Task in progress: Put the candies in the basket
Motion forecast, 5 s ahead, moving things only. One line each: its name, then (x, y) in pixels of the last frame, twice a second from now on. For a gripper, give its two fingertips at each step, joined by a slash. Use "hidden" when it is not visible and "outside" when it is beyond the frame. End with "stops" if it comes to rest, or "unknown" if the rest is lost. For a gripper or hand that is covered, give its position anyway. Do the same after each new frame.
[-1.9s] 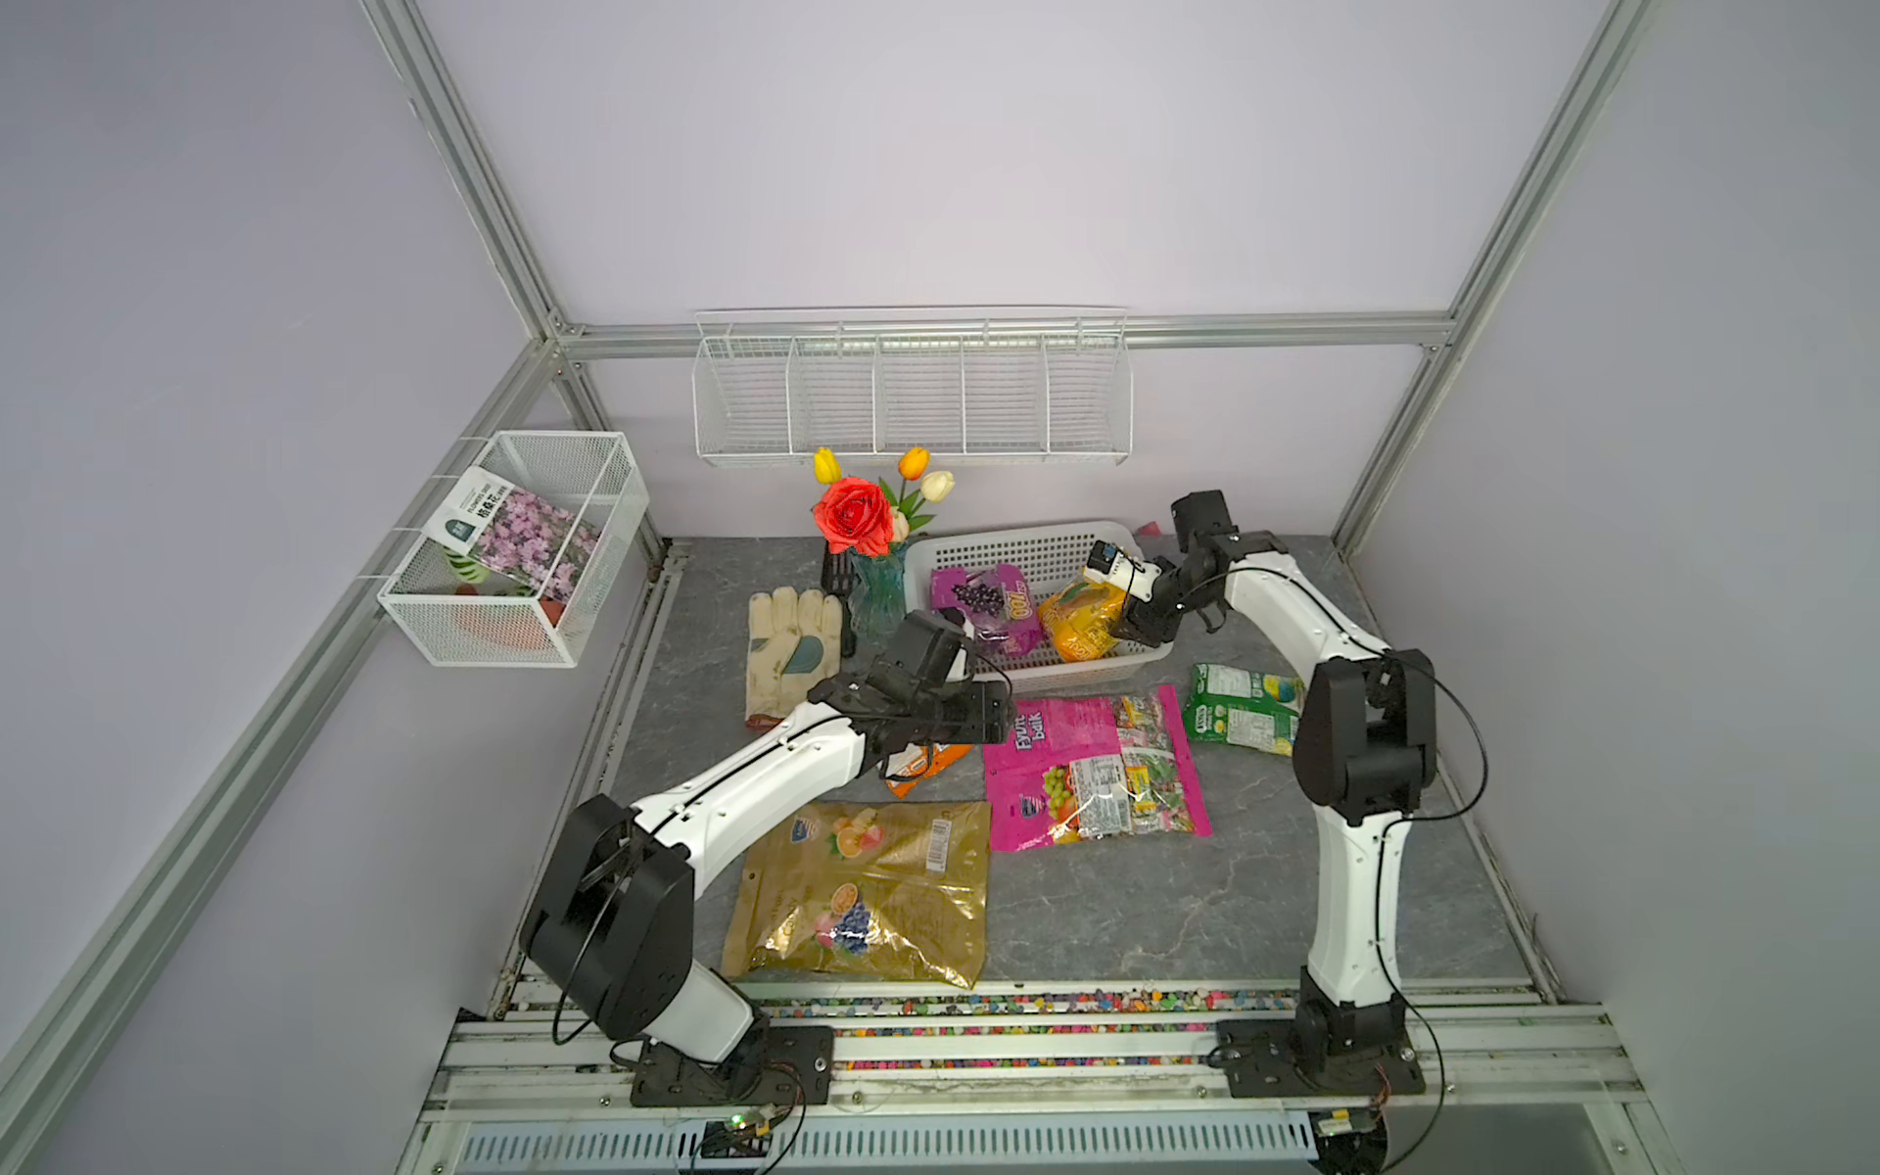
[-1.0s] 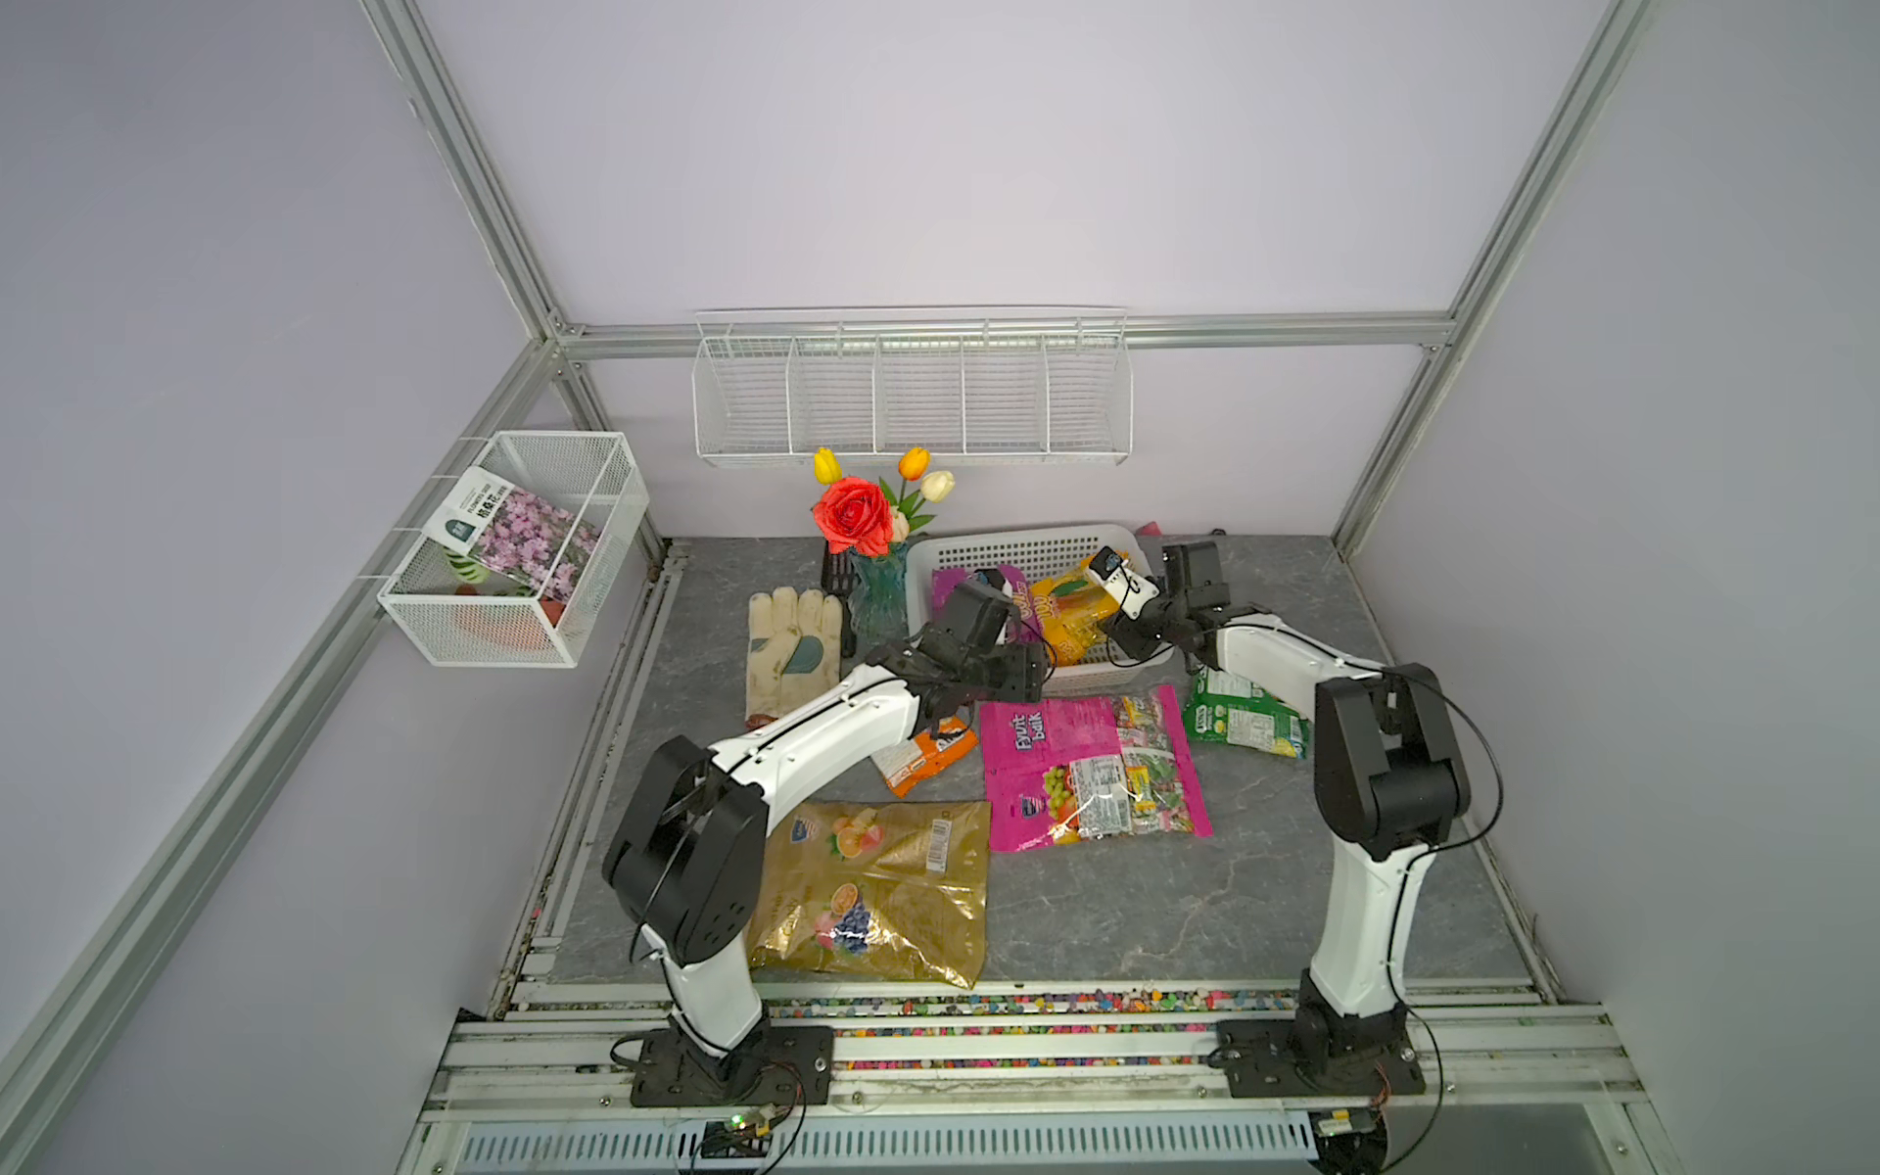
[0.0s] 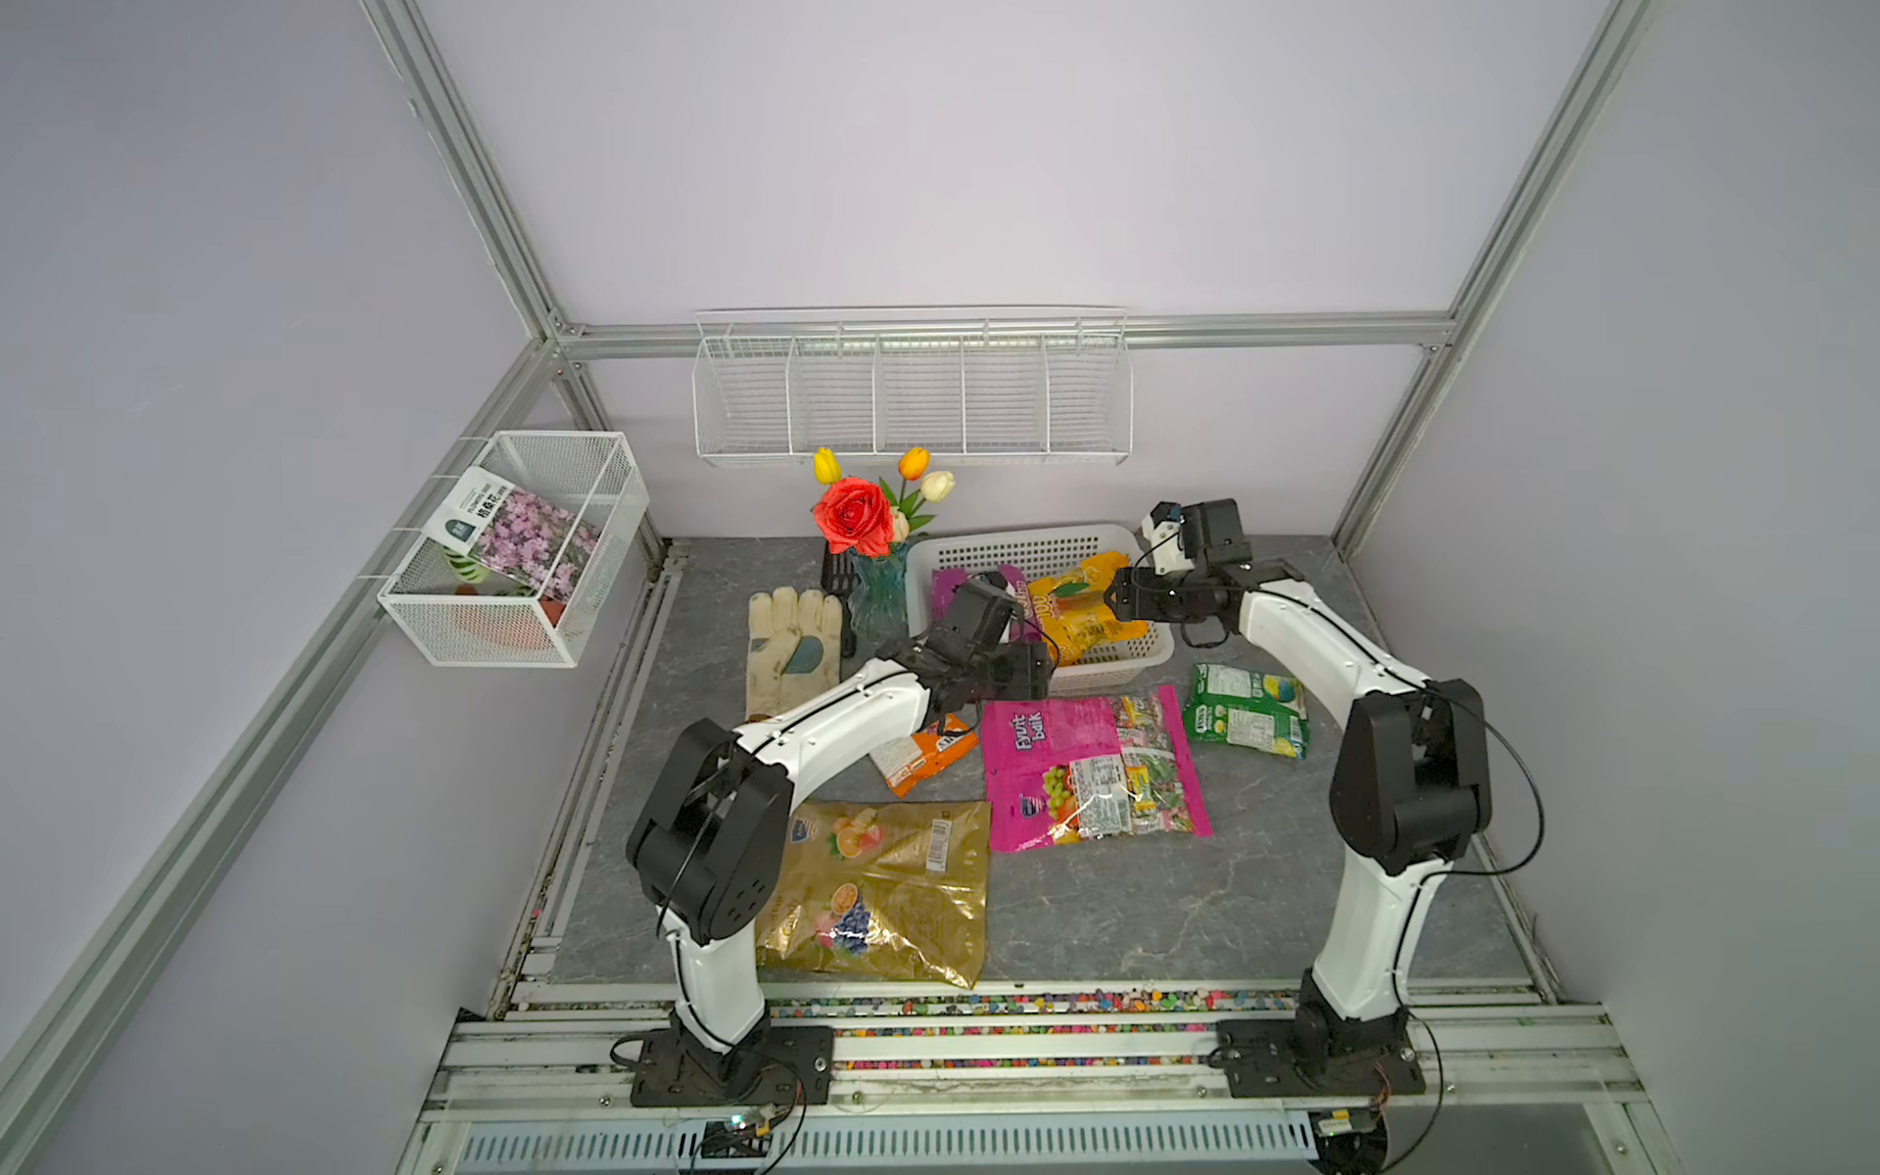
robot's right gripper: (1105, 597)/(1150, 600) (1086, 607)/(1118, 613) (1070, 598)/(1107, 608) (1106, 606)/(1153, 603) (1098, 632)/(1140, 603) (1078, 632)/(1122, 606) (1079, 627)/(1126, 602) (1128, 585)/(1165, 580) (1104, 572)/(1108, 574) (1097, 569)/(1098, 569) (1125, 561)/(1126, 563)

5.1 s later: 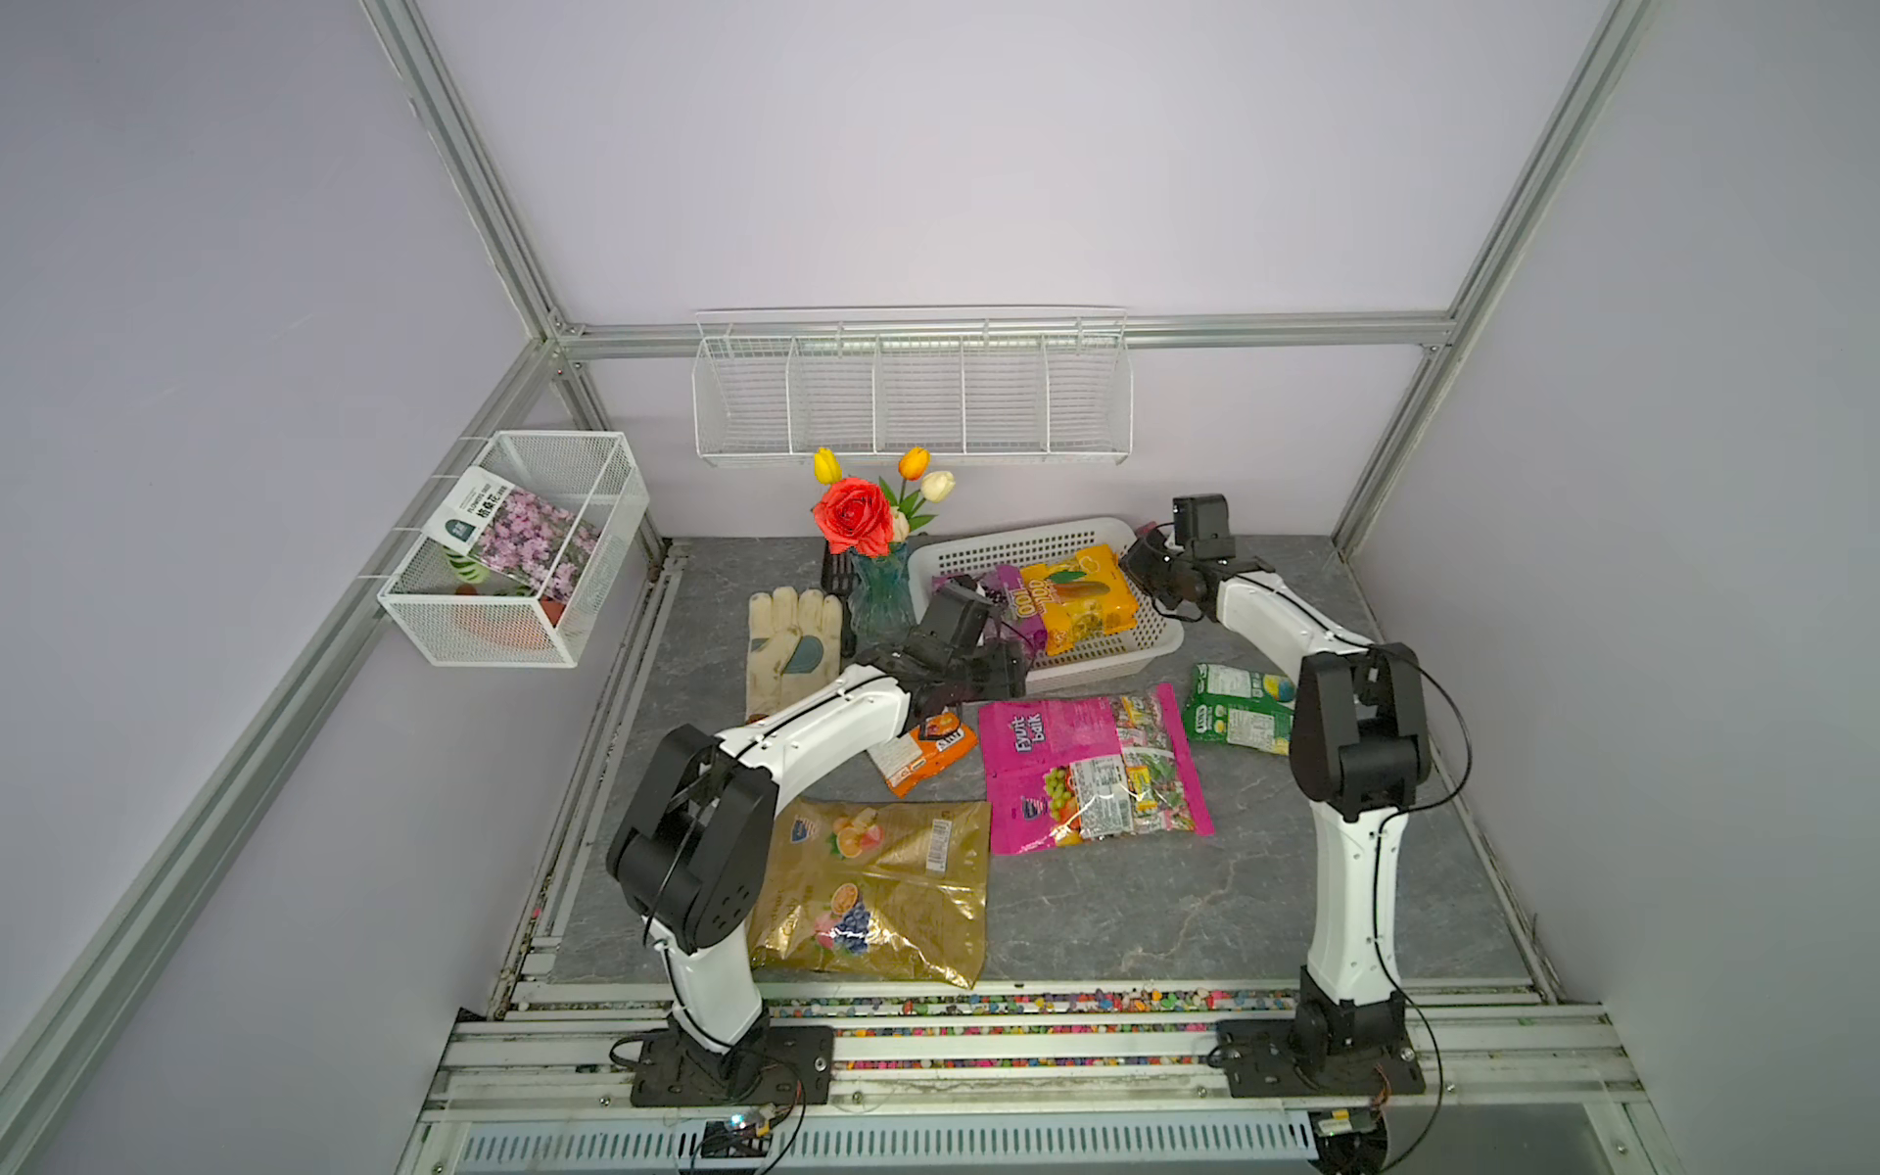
large pink fruit candy bag: (1093, 770) (1093, 770) (1093, 770) (1093, 770) (1093, 770) (1093, 770) (1093, 770) (1090, 770) (1090, 767) (1107, 763) (1154, 798)
robot's left gripper: (975, 674)/(1026, 669) (975, 675)/(1026, 670) (974, 675)/(1026, 671) (972, 685)/(1027, 685) (939, 701)/(997, 706) (937, 734)/(992, 739) (936, 742)/(987, 746) (905, 742)/(956, 735) (894, 753)/(943, 741) (907, 742)/(957, 733) (983, 708)/(1018, 763)
robot's right gripper: (1125, 563)/(1126, 564) (1117, 572)/(1118, 573) (1127, 585)/(1129, 585) (1178, 566)/(1218, 573) (1183, 707)/(1256, 718) (1182, 790)/(1220, 813) (1170, 777)/(1209, 788) (1070, 836)/(1094, 787) (1016, 853)/(1018, 800) (1040, 804)/(1041, 802) (1117, 779)/(1118, 776)

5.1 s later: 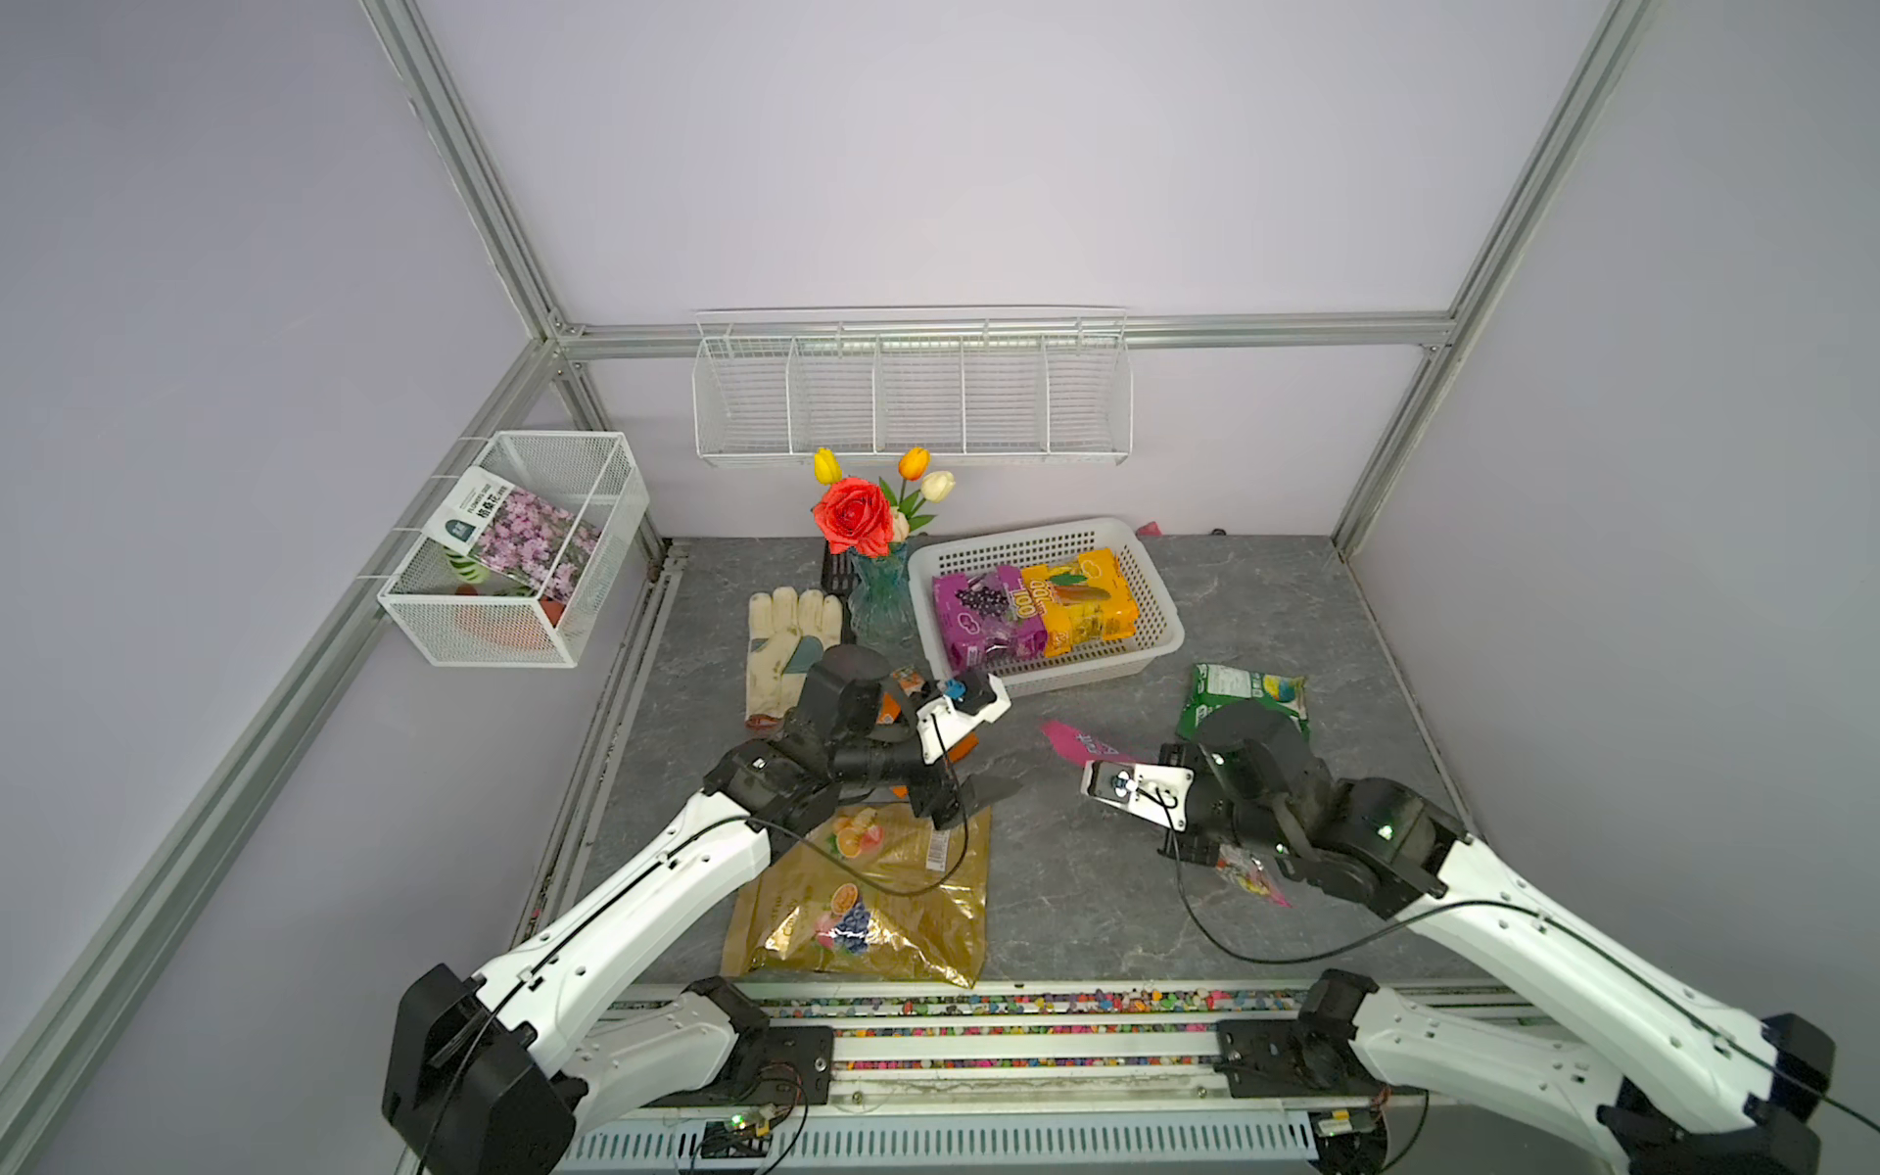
white plastic basket: (1043, 605) (1043, 605) (1043, 605) (1043, 605) (1043, 605) (1048, 609) (1072, 634) (1095, 669) stops
yellow candy bag: (1081, 599) (1081, 599) (1081, 599) (1081, 599) (1081, 599) (1087, 605) (1120, 636) (1147, 681) stops
purple candy bag: (987, 614) (987, 614) (987, 614) (987, 614) (987, 614) (992, 617) (1019, 633) (1044, 650) stops
large pink fruit candy bag: (1169, 814) (1163, 884) (1149, 890) (1029, 883) (1033, 865) (1016, 849) (1052, 842) (1073, 809) (1103, 753) (1122, 679) (1128, 673)
robot's left gripper: (990, 716)/(1016, 784) (1042, 761)/(1041, 838) (1059, 818)/(1058, 820) (1032, 829)/(1032, 832) (1038, 793)/(1037, 796) (1030, 783)/(1029, 785) (1038, 767)/(1037, 769) (1069, 721)/(1069, 723) (1104, 647)/(1105, 649) (1111, 607)/(1112, 608) (1119, 610)/(1120, 612)
robot's right gripper: (1124, 790)/(1124, 787) (1117, 840)/(1117, 837) (1110, 839)/(1110, 836) (1112, 714)/(1173, 673) (1179, 646)/(1241, 669) (1162, 637)/(1201, 658) (1201, 696)/(1224, 710) (1188, 760)/(1210, 770) (1217, 708)/(1270, 704) (1193, 732)/(1247, 690) (1159, 773)/(1198, 721)

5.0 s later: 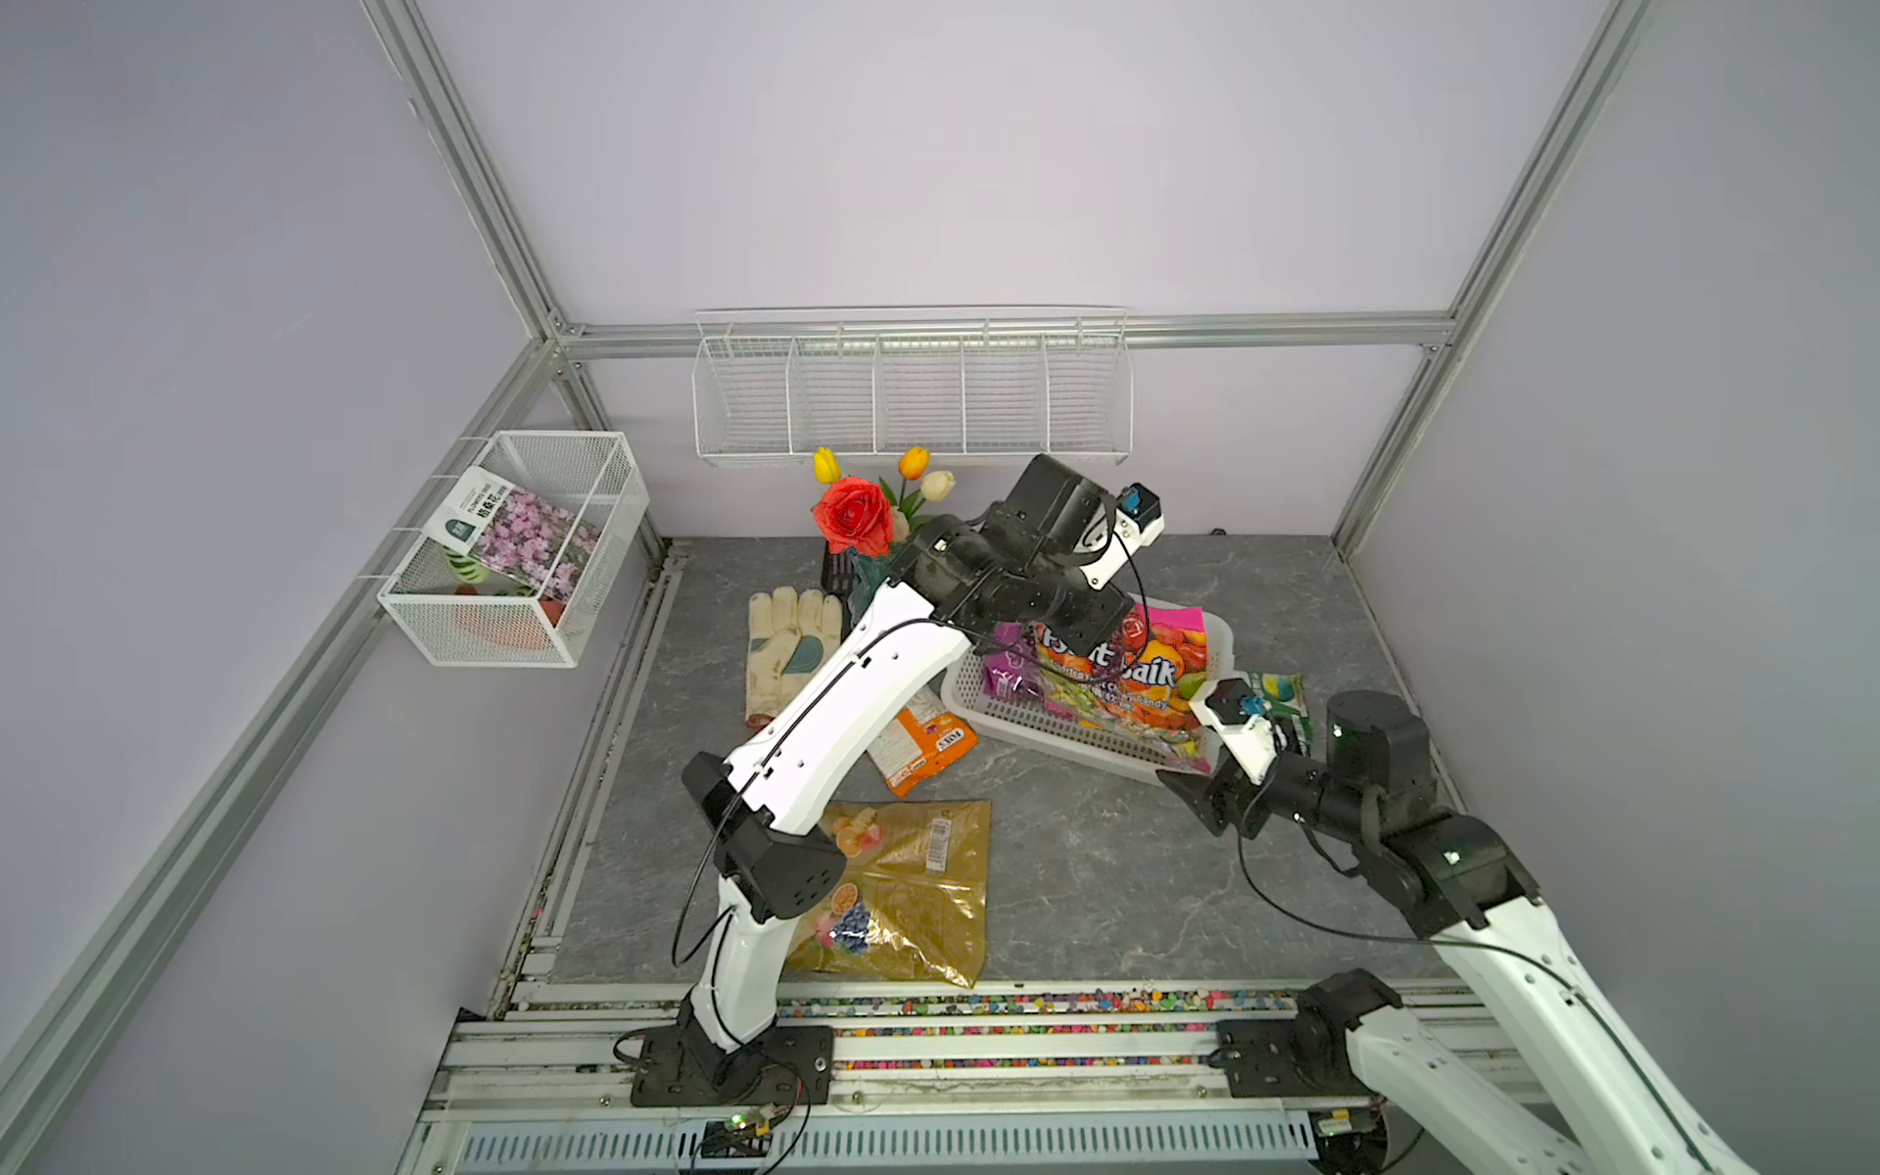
large pink fruit candy bag: (1128, 673) (1160, 664) (1190, 667) (1180, 662) (1170, 635) (1180, 636) (1159, 627) (1141, 623) (1131, 637) (1122, 652) (1113, 655)
robot's left gripper: (1119, 610)/(1120, 612) (1171, 616)/(1173, 618) (1216, 619)/(1218, 619) (1190, 611)/(1192, 612) (1173, 590)/(1175, 590) (1218, 605)/(1220, 605) (1233, 610)/(1234, 609) (1123, 571)/(1124, 570) (1094, 590)/(1095, 590) (1061, 616)/(1062, 616) (1039, 626)/(1040, 626)
robot's right gripper: (1159, 773)/(1198, 721) (1247, 703)/(1315, 697) (1269, 688)/(1338, 698) (1261, 688)/(1328, 689) (1186, 748)/(1212, 739) (1242, 677)/(1260, 681) (1267, 662)/(1286, 667) (1227, 648)/(1253, 655) (1219, 683)/(1248, 694) (1206, 654)/(1222, 664) (1183, 671)/(1197, 682)

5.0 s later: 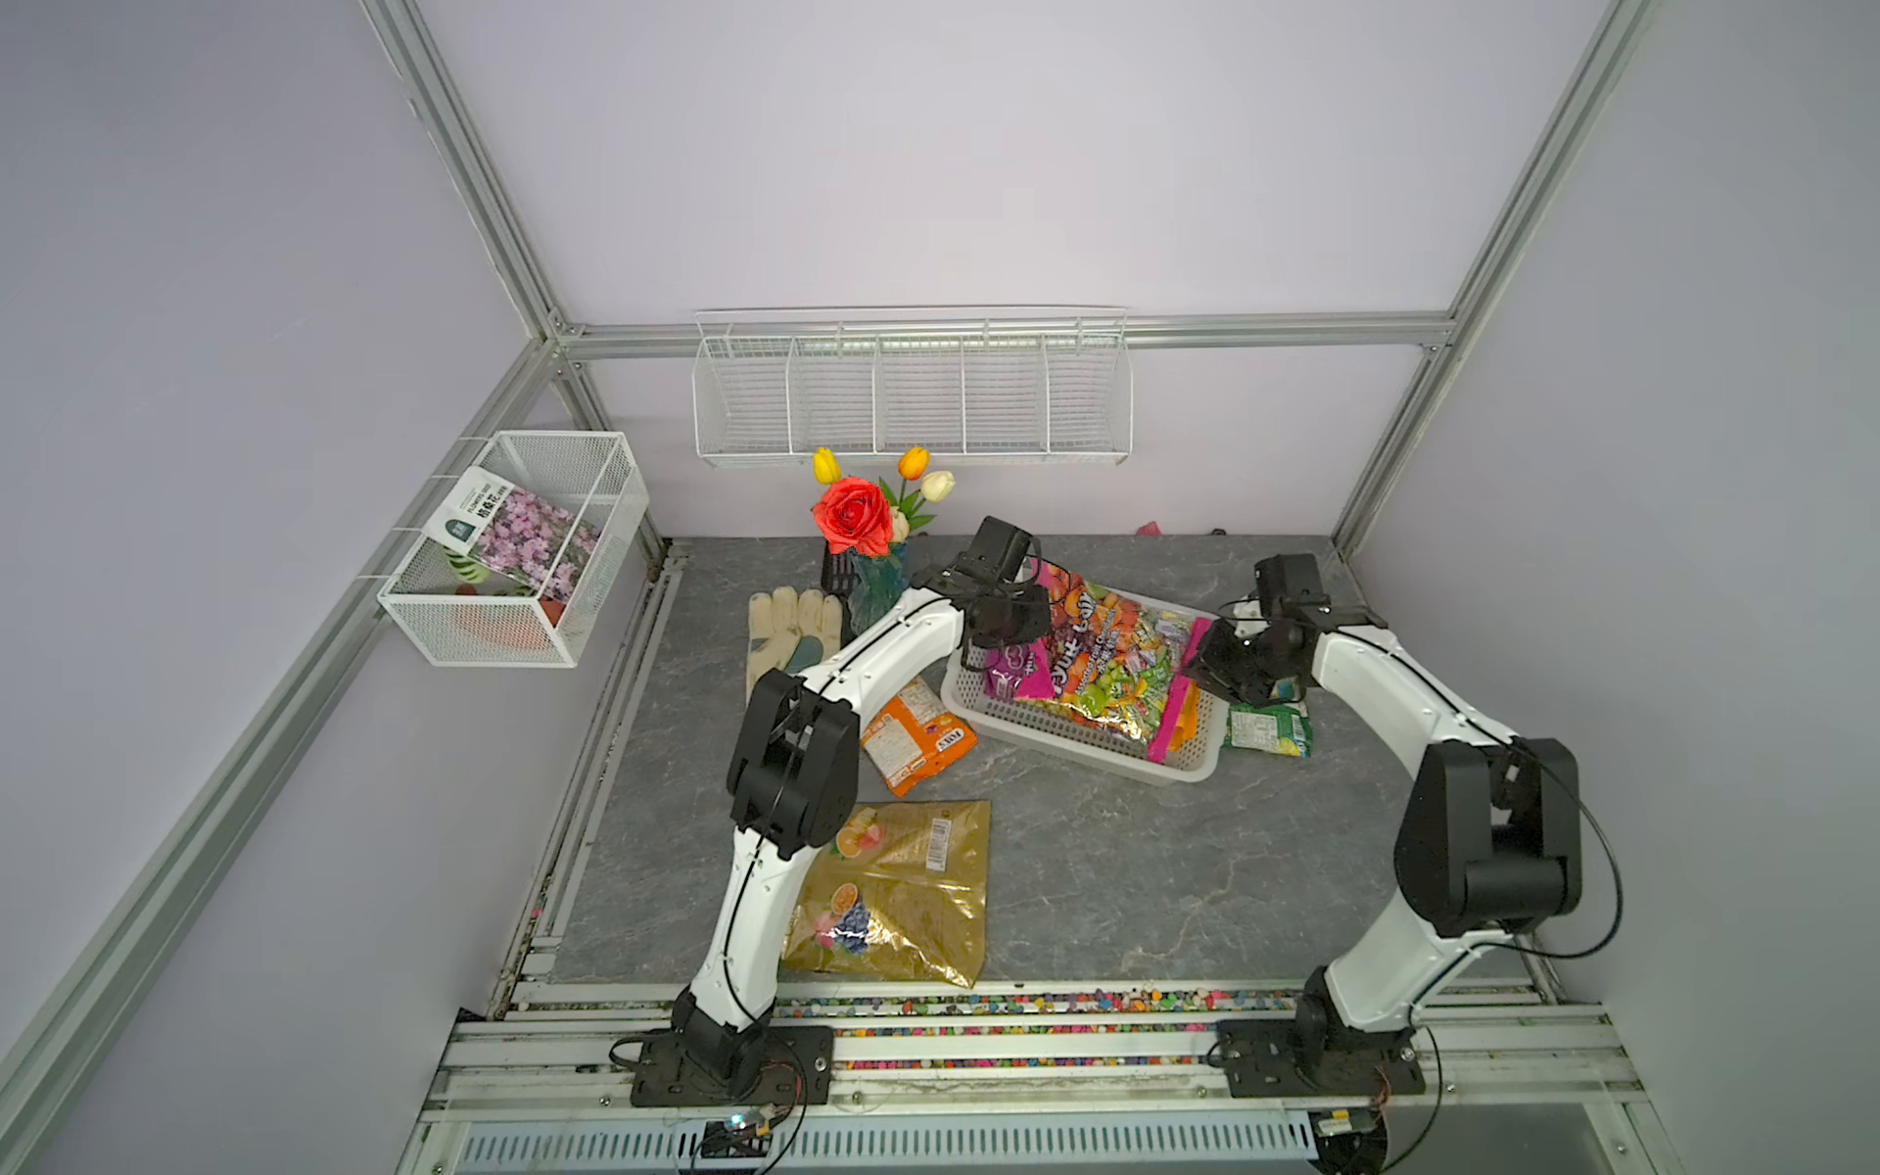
robot's left gripper: (1039, 626)/(1040, 626) (1029, 627)/(1031, 627) (1023, 630)/(1025, 630) (1030, 626)/(1031, 626) (1051, 641)/(1052, 640) (1026, 635)/(1044, 636) (995, 604)/(1017, 605) (961, 652)/(984, 653) (937, 657)/(961, 658) (919, 657)/(944, 659) (859, 700)/(886, 696)
robot's right gripper: (1183, 671)/(1197, 682) (1168, 672)/(1177, 681) (1159, 654)/(1159, 655) (1167, 662)/(1167, 663) (1201, 679)/(1202, 680) (1211, 667)/(1219, 674) (1227, 664)/(1248, 674) (1202, 728)/(1239, 747) (1213, 753)/(1224, 757) (1241, 740)/(1252, 740) (1238, 696)/(1270, 695)

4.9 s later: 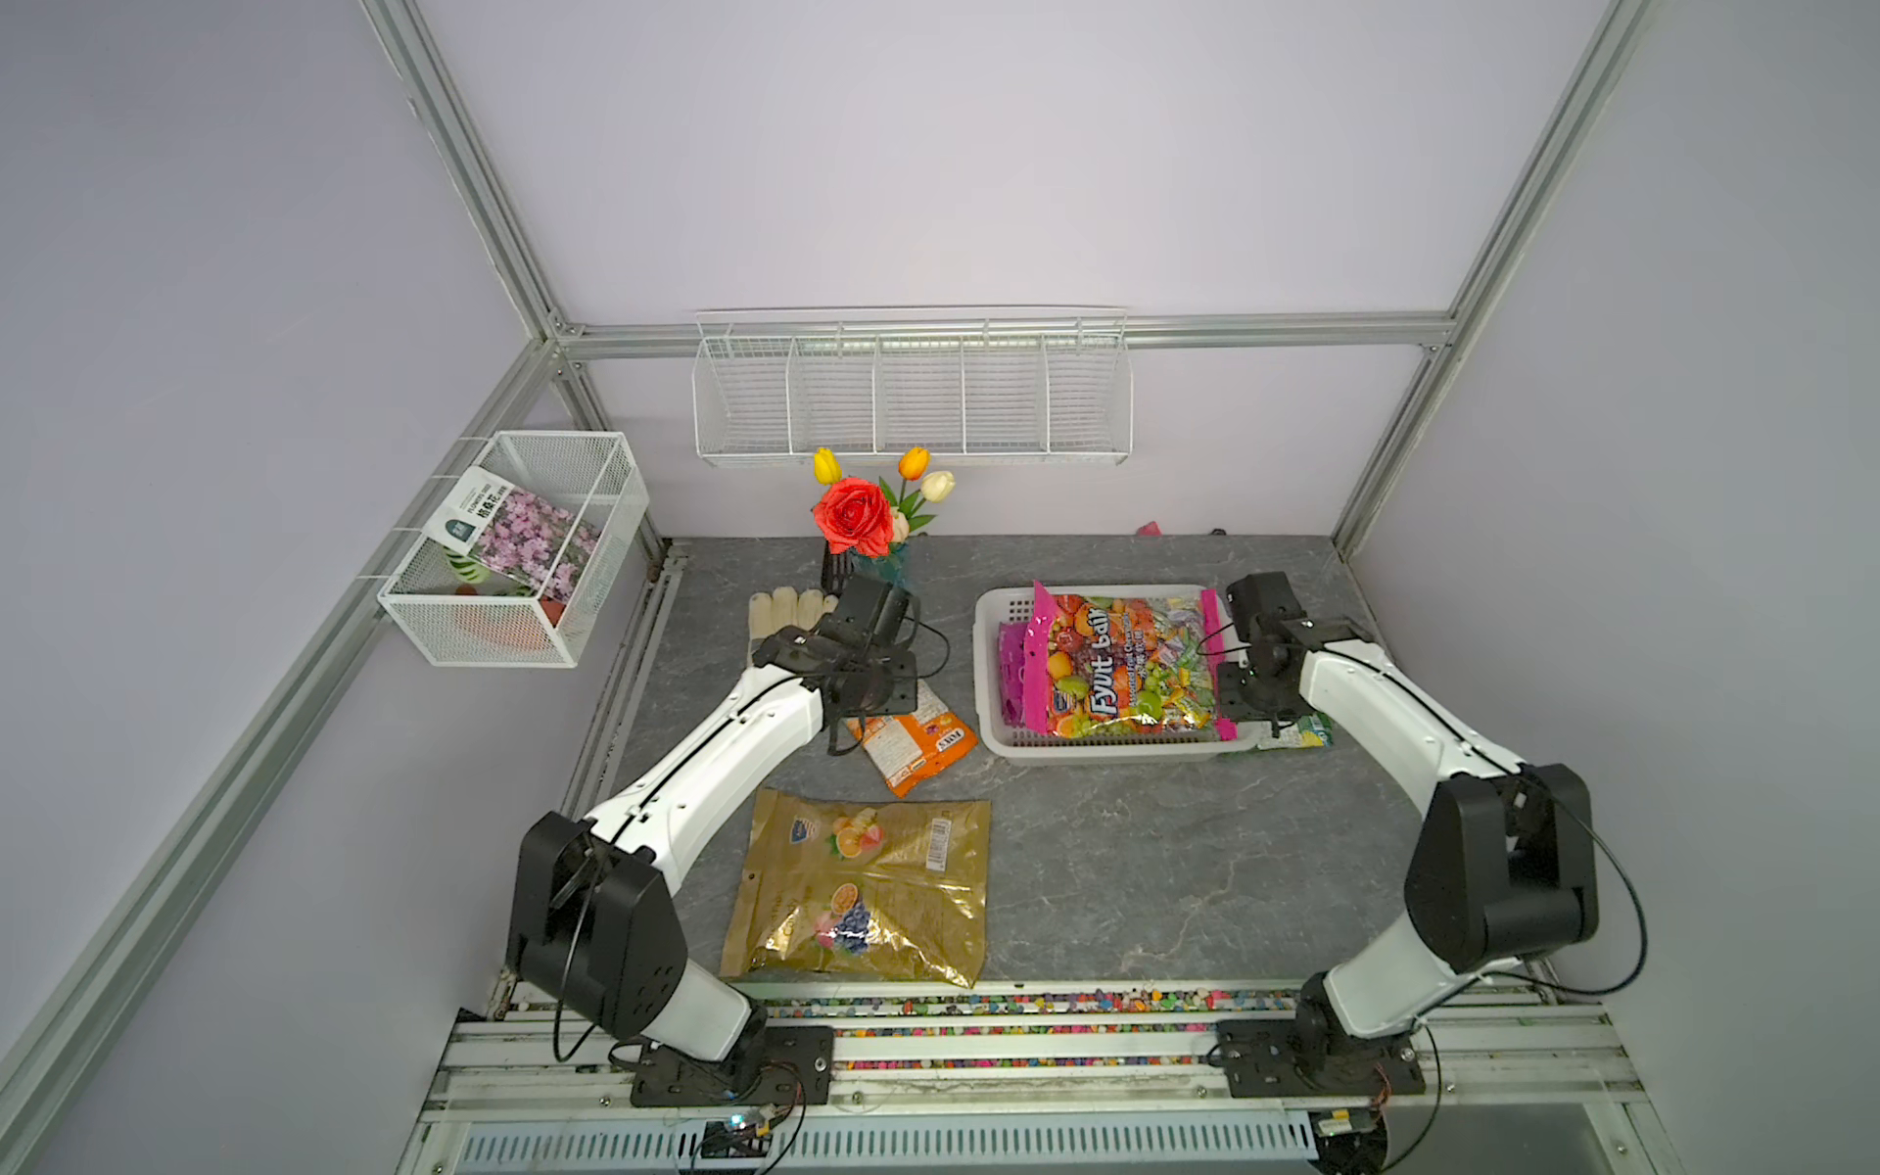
large gold candy bag: (861, 890) (861, 890) (861, 890) (861, 890) (866, 884) (907, 855) (955, 822) (1015, 834) (1076, 845) (1096, 859) (1078, 843)
robot's left gripper: (873, 690)/(900, 688) (758, 760)/(784, 740) (739, 830)/(774, 780) (757, 857)/(788, 805) (761, 862)/(791, 810) (756, 842)/(788, 791) (774, 710)/(807, 674) (868, 681)/(909, 675) (1000, 734)/(1014, 804) (1069, 773)/(1062, 833) (1063, 766)/(1057, 841)
robot's right gripper: (1240, 704)/(1267, 704) (1156, 671)/(1191, 669) (985, 878)/(1009, 852) (963, 892)/(989, 875) (949, 891)/(966, 881) (959, 881)/(960, 880) (985, 776)/(986, 774) (1076, 746)/(1076, 743) (1154, 779)/(1153, 776) (1133, 775)/(1133, 772) (1123, 749)/(1122, 747)

